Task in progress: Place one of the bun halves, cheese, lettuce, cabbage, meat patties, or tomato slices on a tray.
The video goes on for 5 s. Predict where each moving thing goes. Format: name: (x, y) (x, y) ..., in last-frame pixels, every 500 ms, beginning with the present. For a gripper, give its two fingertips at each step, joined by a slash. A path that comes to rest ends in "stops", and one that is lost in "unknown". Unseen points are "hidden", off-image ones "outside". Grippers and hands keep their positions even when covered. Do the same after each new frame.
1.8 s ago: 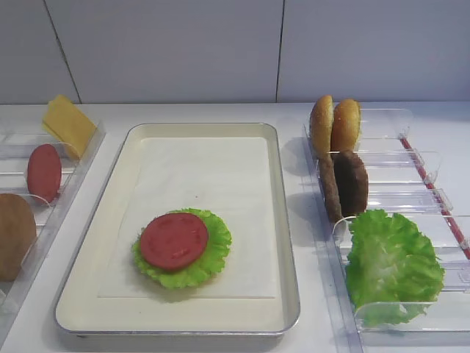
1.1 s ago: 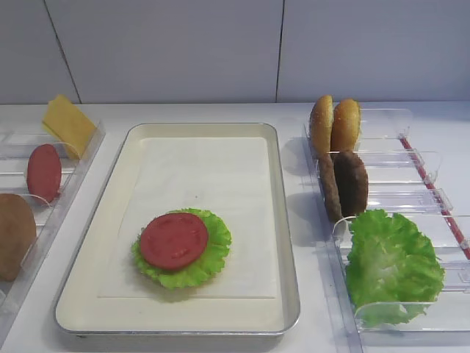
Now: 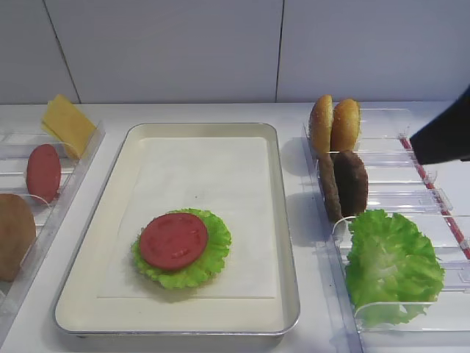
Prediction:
brown meat patty: (330, 189) (330, 189) (330, 189) (330, 189) (331, 189) (332, 189) (335, 189) (324, 173) (308, 160) (322, 172) (338, 190)
robot's right gripper: (426, 151)/(461, 149) (324, 152)/(352, 146) (308, 157)/(336, 152) (309, 156)/(337, 151) (308, 166)/(332, 162) (309, 179)/(332, 175) (319, 179)/(332, 176) (321, 173)/(334, 171) (296, 133)/(309, 132) (293, 134)/(305, 133) (340, 182)/(354, 178)

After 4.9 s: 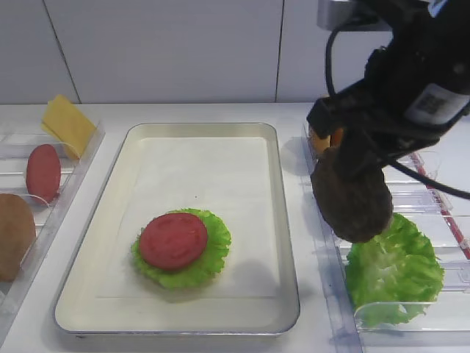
brown meat patty: (351, 193) (267, 171) (191, 175) (163, 202) (164, 212) (176, 218) (179, 218) (180, 221) (181, 224) (183, 228) (186, 233)
robot's right gripper: (337, 172)/(350, 169) (272, 158)/(285, 158) (189, 149)/(200, 153) (160, 183)/(170, 189) (170, 184)/(177, 191) (184, 197)/(190, 204) (186, 197)/(193, 204) (184, 200)/(191, 208) (187, 199)/(193, 206) (189, 209)/(195, 216) (183, 205)/(201, 226)

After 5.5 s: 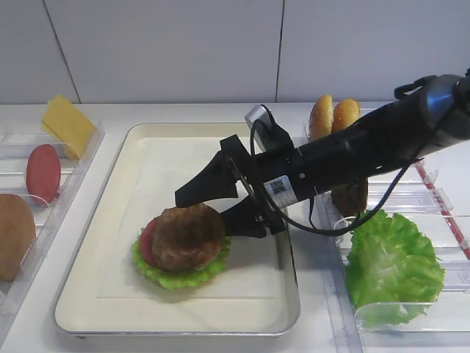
robot's right gripper: (181, 203)/(202, 228) (185, 211)/(209, 231) (196, 204)/(223, 217) (192, 197)/(220, 212) (186, 188)/(214, 207) (190, 156)/(220, 171) (221, 109)/(254, 117) (315, 80)/(354, 70) (426, 51)/outside outside outside

